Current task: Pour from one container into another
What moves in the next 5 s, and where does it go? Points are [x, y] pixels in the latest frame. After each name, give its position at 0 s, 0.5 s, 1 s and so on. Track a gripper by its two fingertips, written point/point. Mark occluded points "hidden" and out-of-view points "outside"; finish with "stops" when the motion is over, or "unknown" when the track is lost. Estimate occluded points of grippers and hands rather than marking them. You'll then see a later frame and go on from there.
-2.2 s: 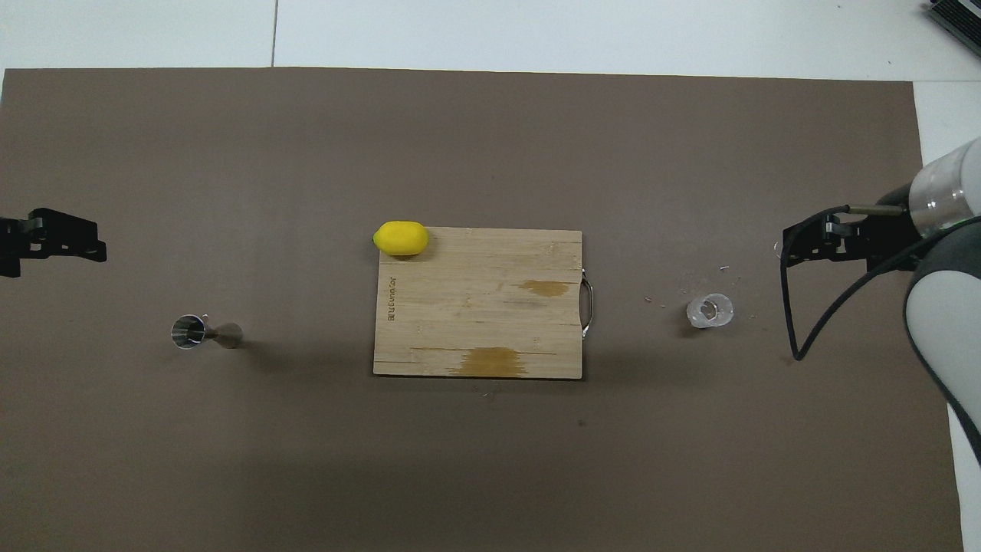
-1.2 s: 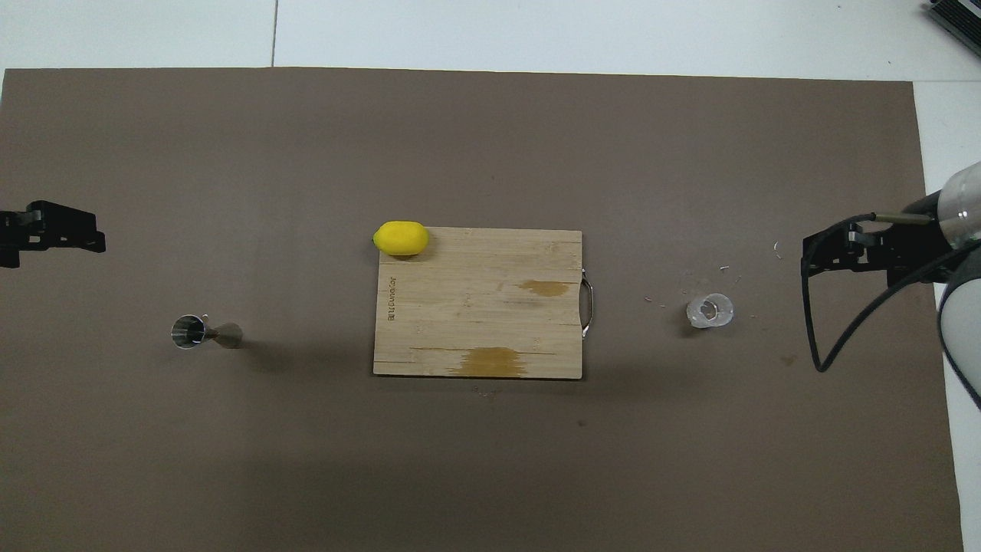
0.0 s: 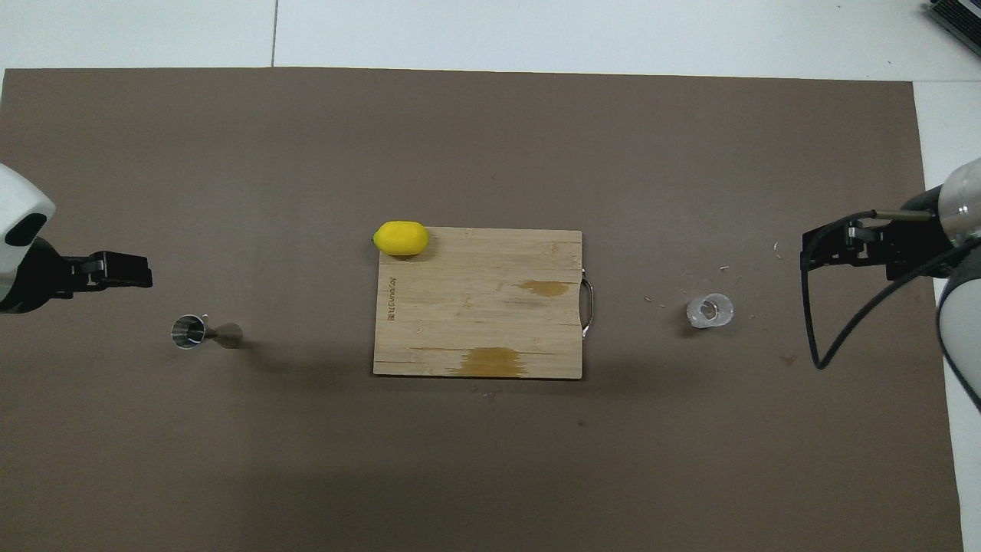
robot's left gripper: [144, 276]/[69, 287] [165, 280]/[89, 287] [210, 274]/[144, 255] [196, 298]/[162, 261] [130, 308]/[127, 257] [137, 323]/[144, 280] [141, 330]/[150, 282] [119, 351]/[129, 298] [150, 355]/[159, 296] [168, 361]/[175, 301] [178, 358]/[182, 299]

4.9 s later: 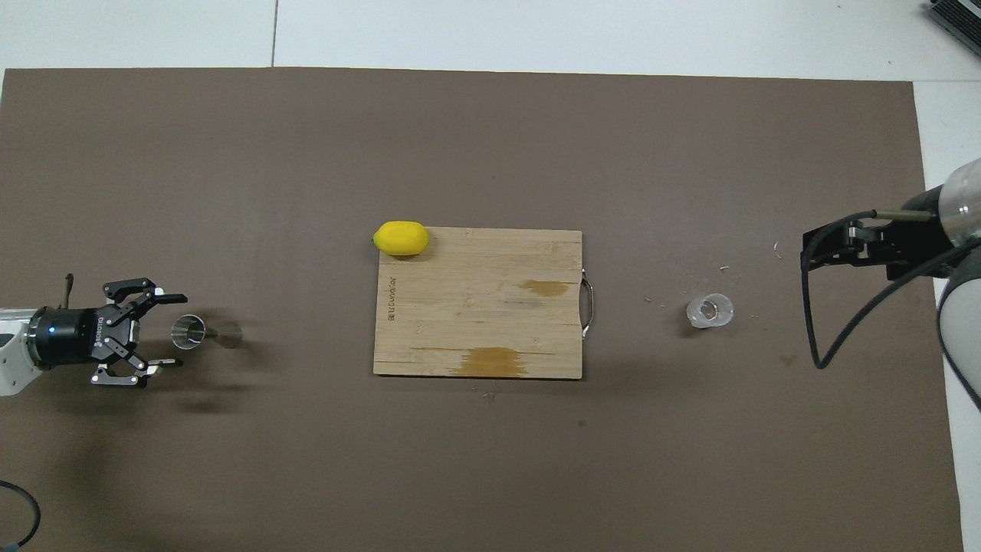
metal jigger: [193, 331] [193, 331] [193, 331] [193, 331] [199, 328] [253, 309] [335, 299] [401, 295] [488, 286] [517, 288] [536, 296]
robot's left gripper: [178, 358]/[182, 299] [180, 358]/[185, 300] [185, 357]/[189, 304] [189, 352]/[192, 309] [193, 343]/[195, 312] [250, 324]/[254, 293] [333, 314]/[340, 283] [412, 308]/[414, 279] [494, 298]/[489, 270] [529, 301]/[518, 273] [545, 308]/[533, 278]
robot's right gripper: [889, 270]/[807, 262] [889, 270]/[807, 262] [889, 270]/[807, 262] [889, 270]/[807, 262] [889, 270]/[807, 262] [888, 270]/[807, 261] [889, 256]/[807, 249] [882, 259]/[805, 245] [840, 270]/[787, 220] [794, 287]/[771, 229] [751, 315]/[733, 262]

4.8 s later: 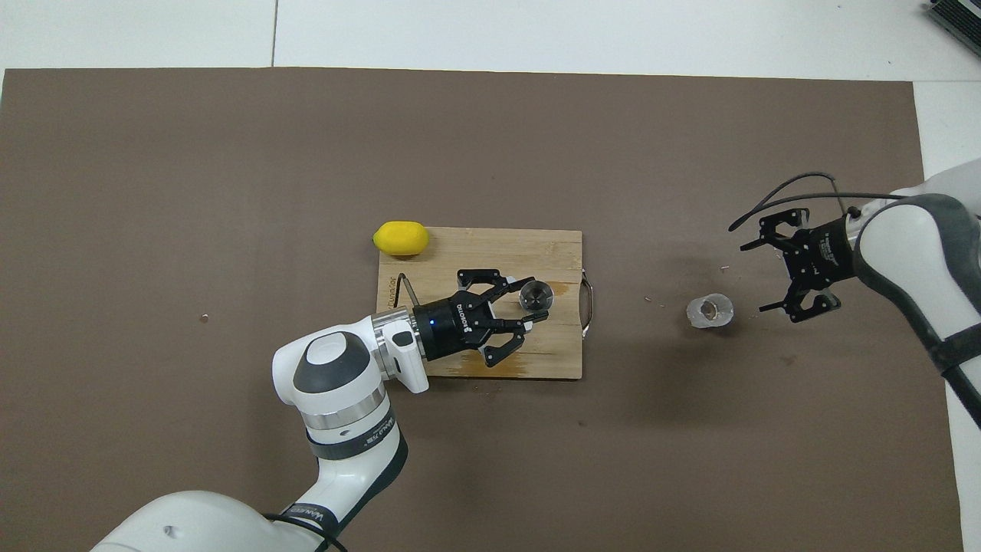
small clear cup: [710, 311] [710, 311] [710, 311] [713, 308] [688, 295] [630, 286] [600, 276] [576, 272] hidden hidden [581, 264]
robot's left gripper: [547, 309]/[535, 280] [542, 313]/[526, 272] [516, 305]/[492, 252] [426, 309]/[412, 254] [318, 338]/[315, 281] [193, 339]/[207, 281] [138, 332]/[160, 273] [95, 342]/[111, 276] [85, 350]/[79, 283] [71, 349]/[32, 301] [95, 335]/[28, 316]
robot's right gripper: [762, 306]/[744, 252] [739, 324]/[722, 271] [721, 334]/[705, 285] [710, 323]/[701, 295] [679, 313]/[672, 283] [622, 303]/[618, 273] [601, 292]/[597, 261] [579, 280]/[571, 248] [583, 286]/[570, 256] [581, 283]/[567, 252] [578, 284]/[561, 255]

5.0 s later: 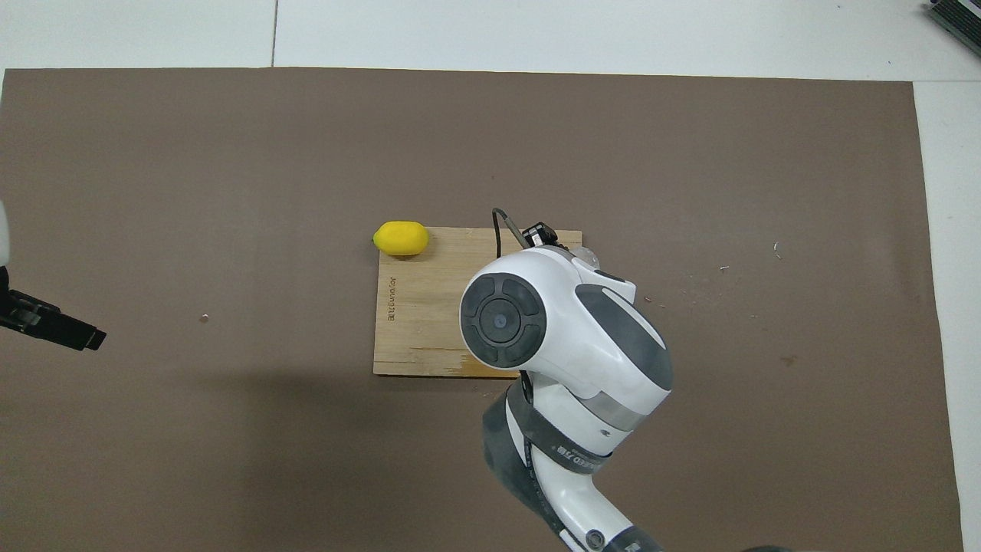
small clear cup: [581, 264] [578, 269] [579, 272] [576, 271] [574, 272] [573, 273] [573, 273] hidden [612, 282] [657, 298] [692, 312]
robot's left gripper: [95, 335]/[29, 315] [116, 316]/[41, 314] [103, 276]/[26, 275] [108, 275]/[30, 274] [114, 273]/[36, 271] [96, 267]/[16, 266] [115, 260]/[37, 258] [113, 281]/[35, 279] [113, 287]/[34, 284] [114, 297]/[35, 294] [116, 277]/[36, 277]
robot's right gripper: [578, 284]/[562, 254] [582, 292]/[563, 264] [581, 291]/[562, 264] [580, 288]/[560, 261] [579, 284]/[557, 259] [580, 286]/[557, 261] [576, 292]/[556, 265] [579, 293]/[566, 262] [592, 303]/[585, 272] [656, 311]/[649, 282] [696, 331]/[690, 302]

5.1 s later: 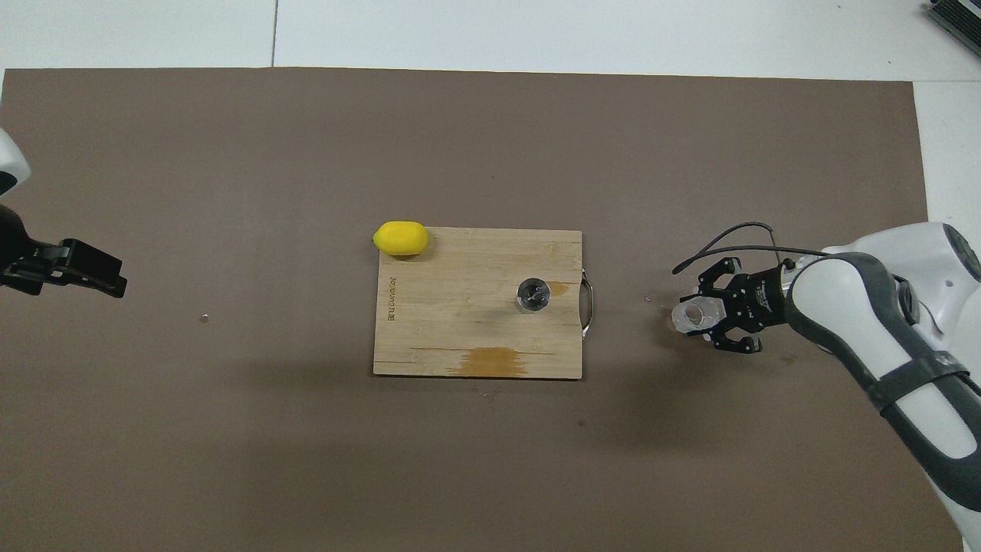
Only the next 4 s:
robot's right gripper: [701, 331]/[695, 303] [709, 336]/[704, 307] [720, 348]/[709, 294] [762, 359]/[727, 312] [806, 334]/[746, 315] [853, 274]/[775, 268] [892, 252]/[808, 245] stops

